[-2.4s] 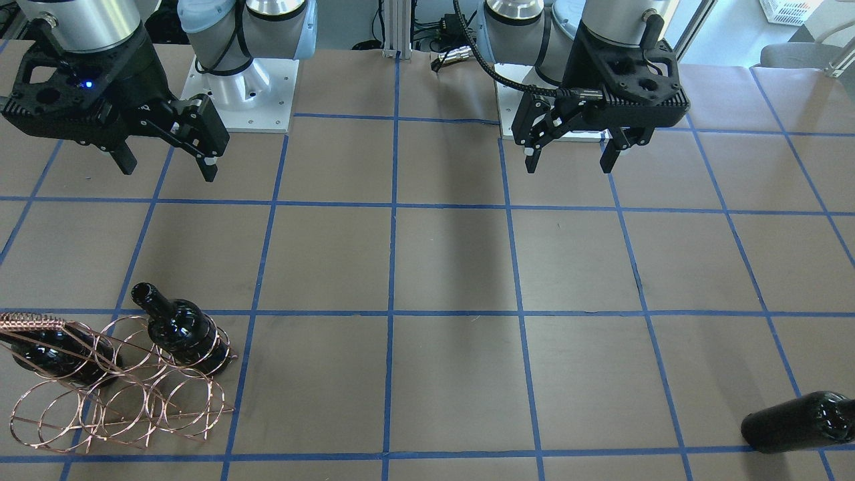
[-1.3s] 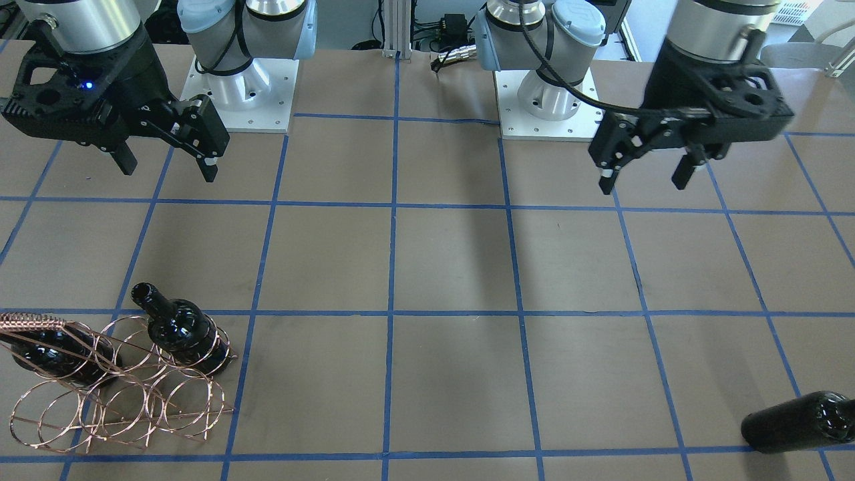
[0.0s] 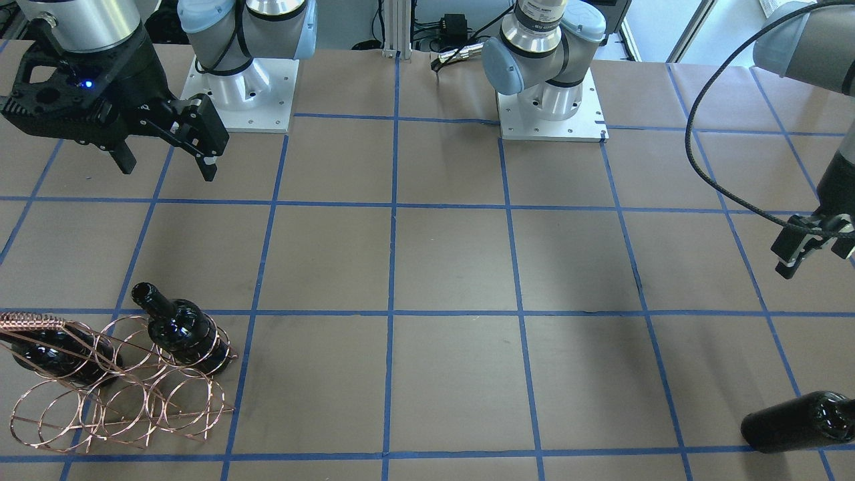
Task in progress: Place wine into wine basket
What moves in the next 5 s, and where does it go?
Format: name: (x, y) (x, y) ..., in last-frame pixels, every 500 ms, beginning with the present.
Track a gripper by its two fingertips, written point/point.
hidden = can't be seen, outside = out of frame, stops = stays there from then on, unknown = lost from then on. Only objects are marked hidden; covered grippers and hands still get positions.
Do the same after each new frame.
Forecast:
robot's left gripper: (836, 256)/(785, 275) (843, 298)/(795, 310) (851, 321)/(800, 330) outside/(823, 356) outside/(835, 379) outside/(851, 401) outside outside/(851, 414) outside/(851, 413) outside outside

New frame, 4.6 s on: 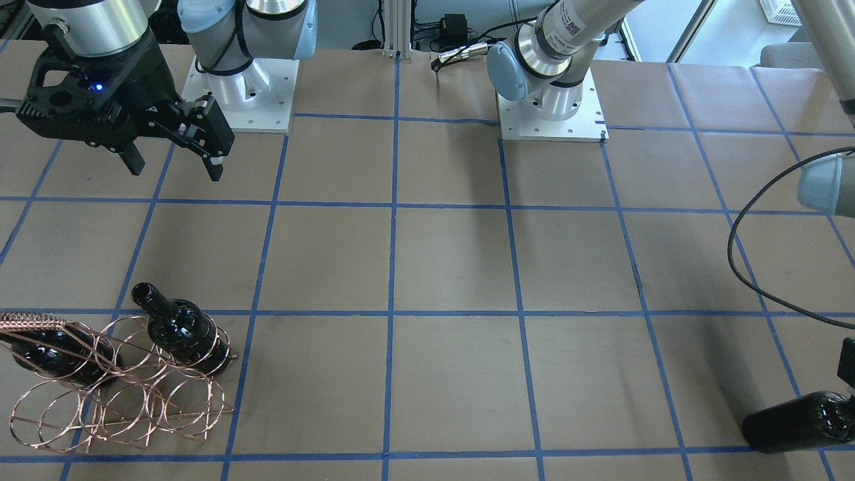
dark wine bottle: (810, 421) (811, 419) (793, 413) (732, 395) (667, 377) (547, 341) (499, 307) (469, 283) (476, 288) (482, 293) (484, 288)
robot's left gripper: outside outside outside (837, 410)/(811, 407) (723, 377)/(696, 373) (582, 340)/(557, 335) (493, 291)/(469, 288) (484, 274)/(461, 272) (499, 285)/(477, 282) (501, 282)/(478, 279) (501, 274)/(480, 272)
robot's right gripper: (218, 175)/(146, 168) (219, 179)/(147, 172) (215, 182)/(142, 175) (211, 184)/(138, 176) (194, 187)/(121, 177) stops

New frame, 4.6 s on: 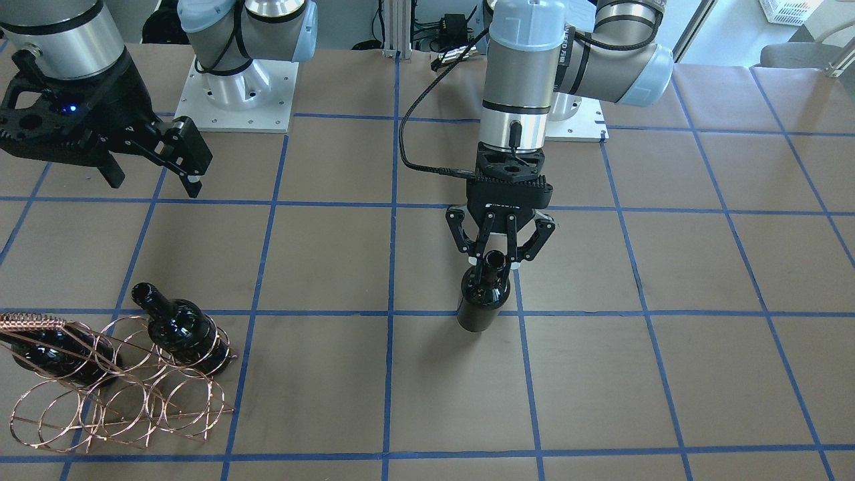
dark wine bottle: (484, 294) (484, 286) (484, 281) (485, 281) (487, 282) (487, 283) (484, 283) (482, 282) (481, 280) stops
robot's left gripper: (501, 279)/(479, 276) (502, 273)/(480, 271) (500, 272)/(480, 270) (503, 272)/(482, 270) (506, 273)/(485, 272) (505, 274)/(484, 273) (502, 273)/(481, 272) (501, 275)/(481, 274) (505, 275)/(477, 274) (512, 272)/(471, 270) (528, 249)/(478, 248)
robot's right gripper: (197, 188)/(126, 178) (196, 189)/(125, 179) (193, 190)/(121, 179) (188, 189)/(115, 177) (191, 184)/(118, 173) (196, 176)/(122, 166) (199, 168)/(126, 160) stops

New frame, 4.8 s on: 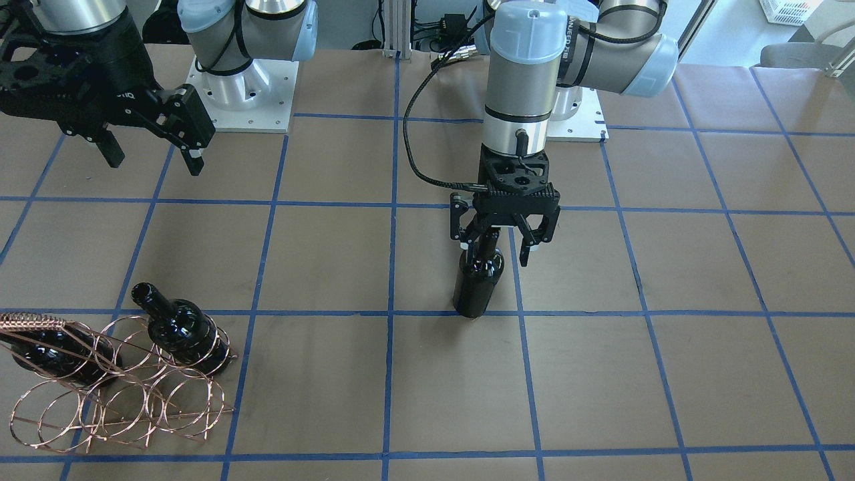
robot's left gripper: (519, 264)/(470, 262) (539, 226)/(488, 224) (611, 202)/(553, 201) (676, 183)/(615, 183) (689, 178)/(626, 180) stops
robot's right gripper: (199, 167)/(125, 158) (223, 162)/(150, 157) (313, 167)/(241, 165) (421, 192)/(353, 190) (487, 210)/(423, 208) (514, 208)/(454, 207) (518, 226)/(461, 225) (516, 237)/(465, 236) (506, 240)/(473, 240) stops

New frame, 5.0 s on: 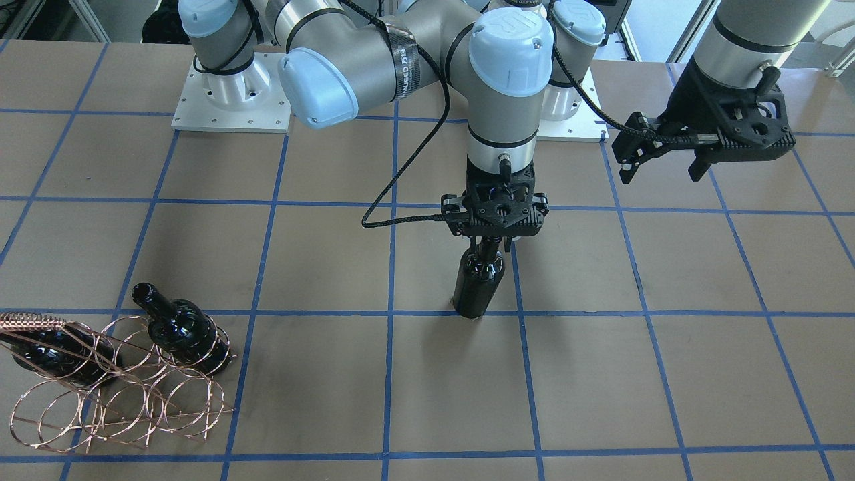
dark wine bottle: (480, 275) (465, 267) (451, 260) (348, 242) (255, 224) (183, 208) (116, 201) (91, 267) (79, 309) (86, 319) (93, 329)
robot's right gripper: (506, 246)/(473, 246) (500, 247)/(479, 247) (485, 237)/(463, 237) (375, 200)/(350, 201) (214, 172)/(184, 174) (128, 136)/(94, 140) (64, 146)/(30, 152) (43, 223)/(9, 231) (46, 269)/(14, 277) (59, 279)/(29, 287) (64, 295)/(34, 304)

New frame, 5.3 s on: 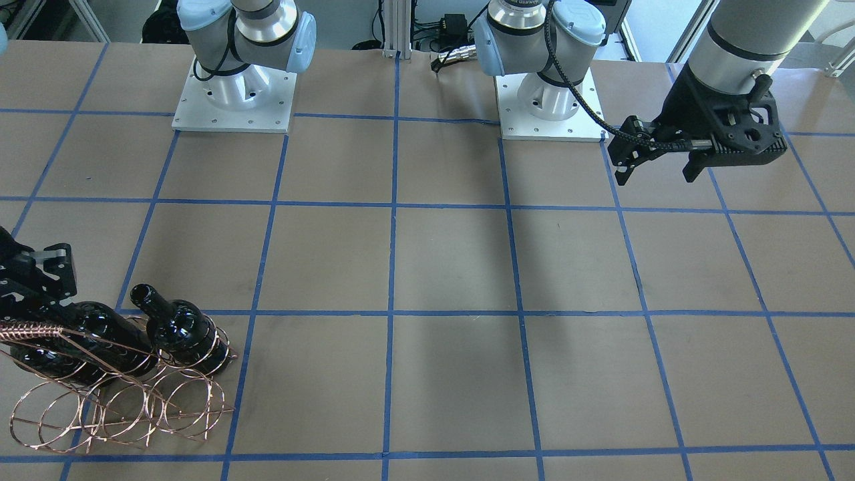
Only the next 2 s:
dark wine bottle: (98, 335) (107, 336) (114, 337) stops
robot's left gripper: (683, 178)/(621, 181) (683, 178)/(621, 181) (683, 178)/(621, 181) (681, 178)/(619, 181) (656, 170)/(594, 174)
robot's right gripper: (70, 308)/(41, 317) (83, 311)/(55, 320) (94, 313)/(67, 322) (98, 309)/(60, 321) (103, 231)/(22, 247)

